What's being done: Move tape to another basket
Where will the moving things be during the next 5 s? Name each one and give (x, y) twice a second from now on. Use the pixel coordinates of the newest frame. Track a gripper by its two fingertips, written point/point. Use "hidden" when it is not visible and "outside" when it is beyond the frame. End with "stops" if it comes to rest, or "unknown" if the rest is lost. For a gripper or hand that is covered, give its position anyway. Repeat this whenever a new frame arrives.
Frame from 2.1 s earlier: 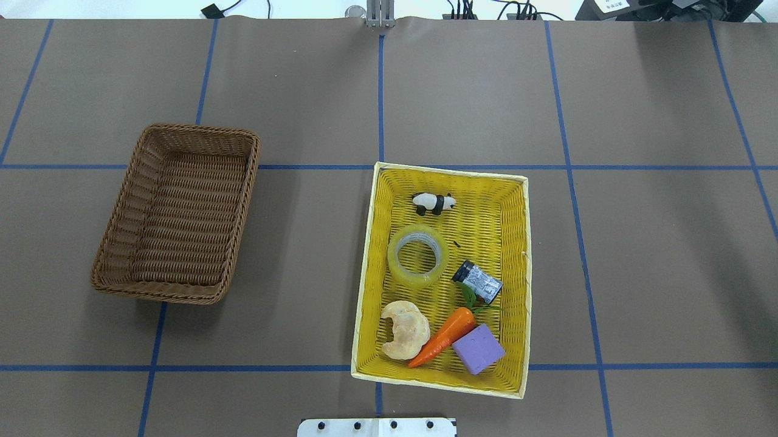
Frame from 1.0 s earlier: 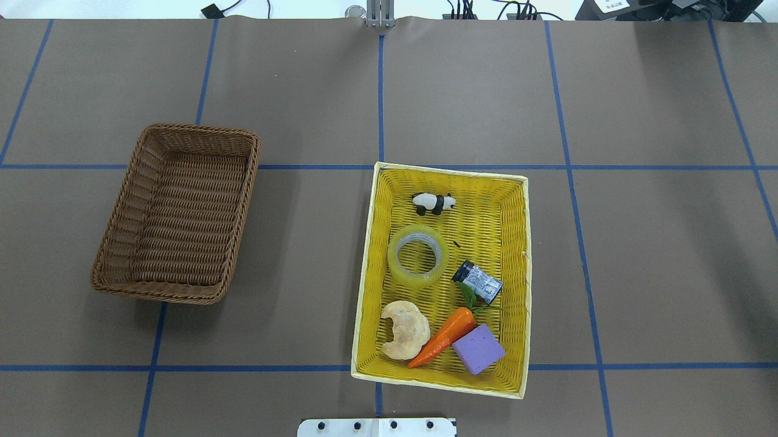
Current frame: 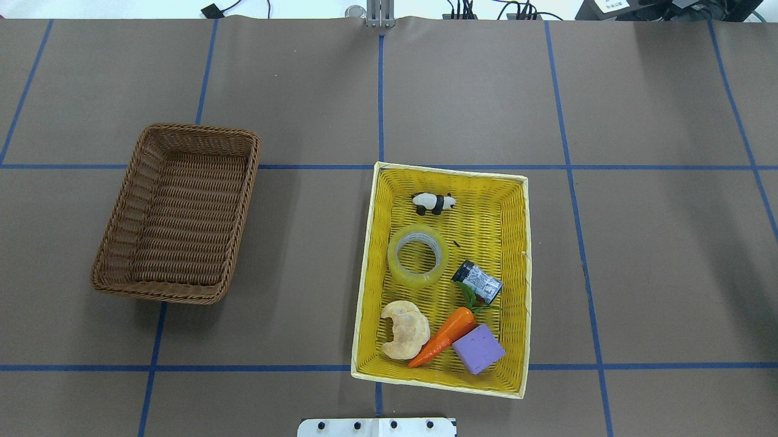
yellow tape roll: (417, 255) (417, 255) (417, 255) (417, 255) (417, 255) (417, 255) (417, 255) (416, 243) (414, 231) (400, 216) (372, 198)
robot's left gripper: outside outside outside outside outside outside outside outside outside outside (57, 133)/(86, 116)
robot's right gripper: outside (777, 181)/outside (711, 177)/(745, 162) (569, 160)/(613, 161) (464, 205)/(508, 204) (434, 236)/(474, 232) (429, 247)/(463, 242) (424, 252)/(452, 248) (432, 245)/(442, 244) (426, 212)/(437, 212) (390, 195)/(400, 198)

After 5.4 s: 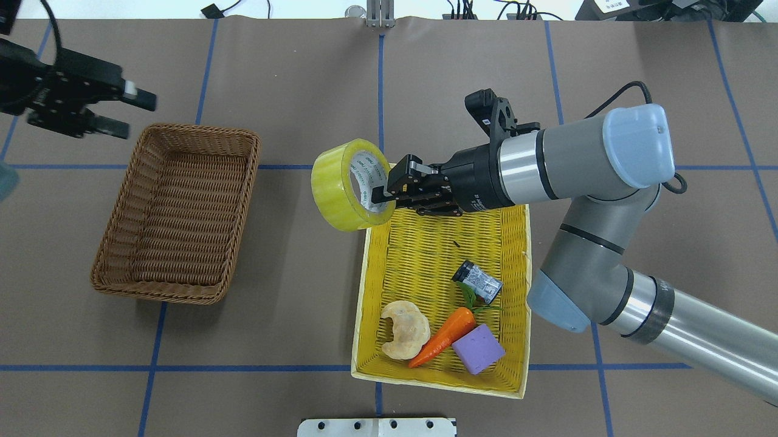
yellow tape roll: (353, 185) (356, 177) (353, 176) (350, 186) (349, 201) (347, 216) (344, 220) (321, 193) (276, 155) (226, 144) (188, 160)
robot's left gripper: (131, 133)/(156, 108) (258, 174)/(269, 125) (317, 206)/(327, 151) (332, 207)/(337, 150) (334, 207)/(337, 156) (340, 196)/(341, 180) (338, 197)/(339, 183) (330, 186)/(331, 173) (275, 135)/(277, 124) (219, 137)/(226, 130) (195, 150)/(206, 145)
robot's right gripper: (374, 196)/(382, 202) (373, 195)/(380, 203) (365, 190)/(370, 200) (360, 212)/(363, 221) (358, 230)/(361, 239) (356, 233)/(359, 241) (359, 206)/(366, 235) (398, 187)/(404, 226) (499, 153)/(509, 181) (605, 148)/(625, 162) (656, 159)/(685, 162)

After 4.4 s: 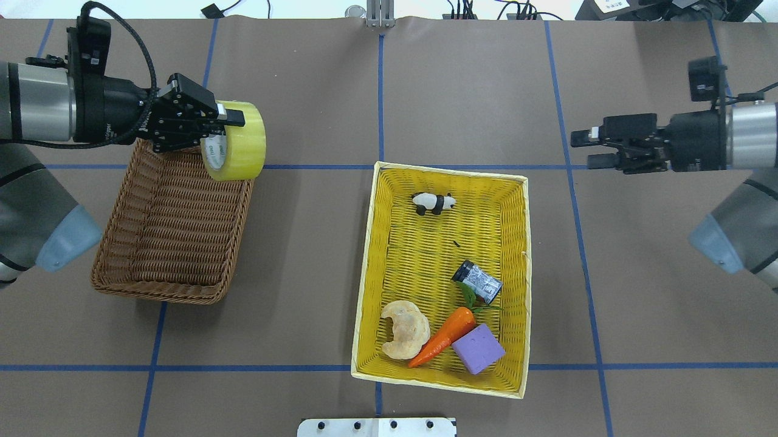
yellow tape roll: (233, 141) (196, 157) (177, 176) (187, 194) (190, 200) stops
robot's left gripper: (229, 132)/(235, 125) (197, 149)/(207, 143) (198, 167)/(208, 164) (210, 188)/(220, 185) (202, 194)/(226, 187) (115, 141)/(169, 134) outside/(7, 95) outside outside outside outside
robot's right gripper: (587, 144)/(605, 161) (648, 160)/(675, 163) (677, 163)/(712, 163) (689, 170)/(727, 168) (686, 168)/(724, 166) (693, 160)/(733, 159) (742, 140)/outside outside outside outside outside

